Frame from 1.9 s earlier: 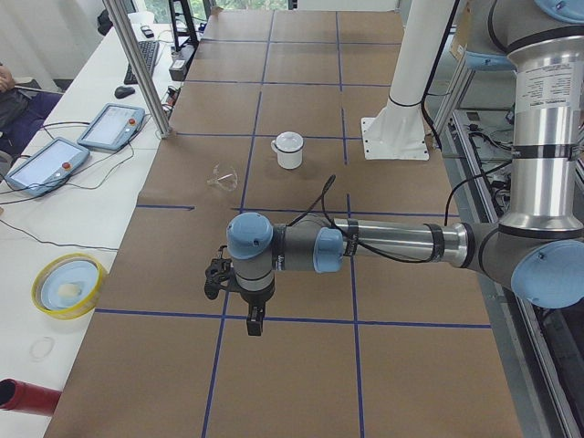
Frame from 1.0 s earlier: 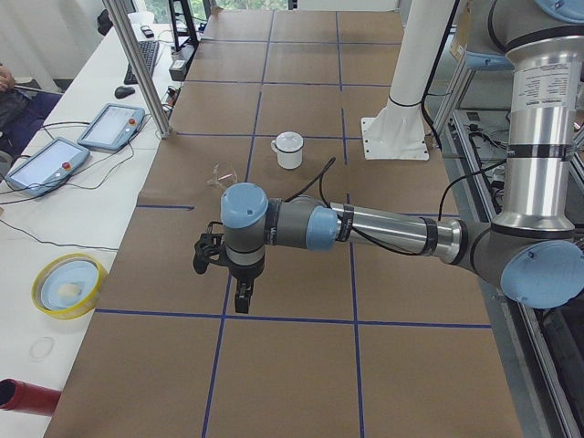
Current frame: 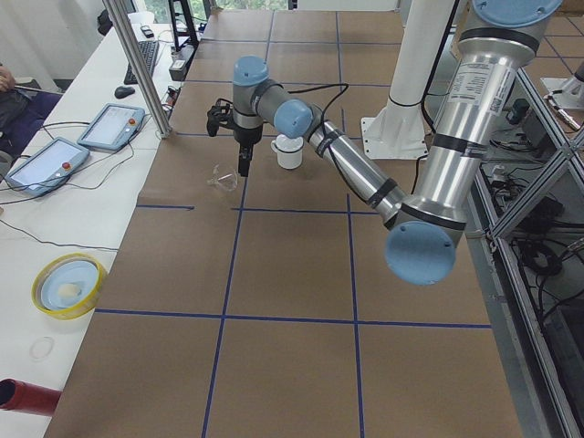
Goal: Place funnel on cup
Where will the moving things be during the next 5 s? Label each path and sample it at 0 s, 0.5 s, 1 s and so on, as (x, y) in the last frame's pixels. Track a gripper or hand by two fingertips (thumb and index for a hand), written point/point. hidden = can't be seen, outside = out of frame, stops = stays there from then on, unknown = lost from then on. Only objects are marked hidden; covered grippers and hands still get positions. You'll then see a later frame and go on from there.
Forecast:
white round lid: (289, 141) (289, 141) (289, 141) (289, 141) (289, 141) (289, 141) (288, 144) (286, 146) (284, 159) (282, 182) (281, 187)
robot's left gripper: (245, 175)/(249, 153) (261, 144)/(267, 126) (281, 136)/(284, 119) (285, 141)/(286, 126) (288, 142)/(289, 130) (290, 141)/(290, 133) (290, 138)/(291, 132) (287, 132)/(287, 126) (286, 159)/(287, 153) (281, 183)/(282, 176) (280, 190)/(281, 182)

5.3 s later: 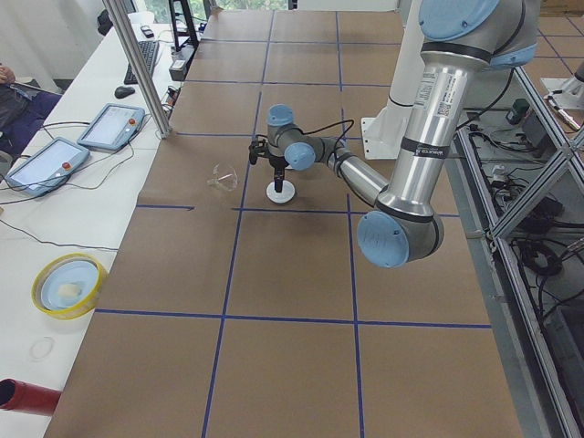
clear glass funnel: (224, 178) (224, 178) (224, 178) (224, 178) (224, 178) (228, 170) (236, 150) (249, 133) (277, 129) (297, 127) (294, 132)
reacher stick with green handle: (35, 88) (35, 88) (35, 88) (36, 88) (36, 88) (36, 68) (23, 51) (14, 37) (21, 41) (27, 43) (33, 40)
human hand on the left: (11, 78)/(12, 83) (11, 76)/(12, 82) (11, 76)/(12, 82) (11, 77)/(12, 82) (12, 78)/(13, 83) outside outside (6, 78)/(8, 84) (12, 71)/(16, 78) (17, 69)/(23, 76) (20, 79)/(26, 85)
human hand on the right: outside outside outside outside outside (20, 73)/(22, 79) (20, 72)/(23, 78) (20, 72)/(24, 78) (21, 78)/(25, 85) (22, 75)/(26, 82) (18, 49)/(22, 52)
robot's left gripper: (279, 192)/(281, 175) (269, 181)/(266, 163) (243, 168)/(231, 151) (230, 170)/(215, 153) (225, 175)/(211, 159) (216, 169)/(213, 165) (213, 147)/(211, 145) (239, 121)/(238, 119) (276, 116)/(275, 115) (294, 121)/(293, 120) (291, 124)/(290, 123)

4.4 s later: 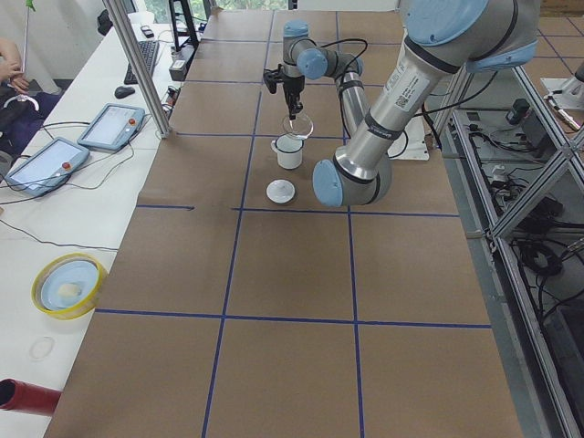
clear glass funnel: (297, 126) (295, 131) (292, 136) stops
reacher stick with green handle: (26, 44) (31, 41) (37, 38) (40, 40) (35, 52) (31, 63) (29, 77) (32, 89) (31, 80) (30, 70) (28, 67)
human hand on the left: (16, 67)/(22, 73) (19, 76)/(25, 82) (22, 85)/(28, 92) (22, 94)/(28, 100) (18, 100)/(22, 106) (13, 107)/(16, 112) (10, 114)/(13, 120) (10, 123)/(16, 130) (12, 125)/(18, 132) (14, 127)/(21, 135) (16, 128)/(22, 136)
human hand on the right: (23, 82)/(26, 90) (19, 56)/(23, 60) (15, 29)/(20, 29) (15, 13)/(20, 11) (22, 26)/(29, 26) (29, 38)/(37, 41) (36, 54)/(44, 60) (41, 78)/(46, 85) stops
robot's left gripper: (292, 120)/(292, 119) (292, 123)/(292, 122) (289, 131)/(288, 126) (291, 131)/(286, 118) (274, 131)/(273, 114) (238, 170)/(244, 150) (228, 261)/(242, 235) (242, 307)/(254, 276) (247, 319)/(257, 287) (246, 326)/(256, 294) (246, 327)/(256, 294)

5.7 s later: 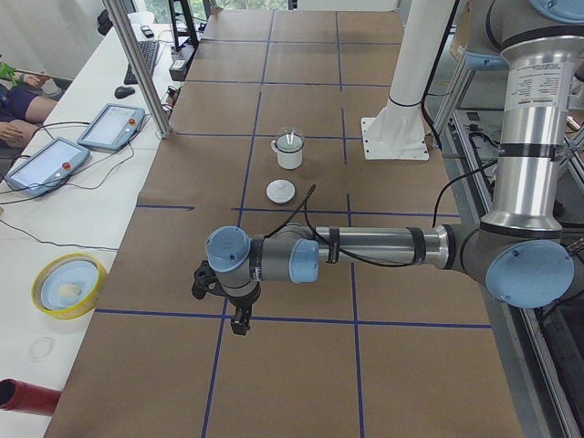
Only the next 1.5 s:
reacher stick with green handle: (24, 73) (29, 68) (34, 62) (38, 58)

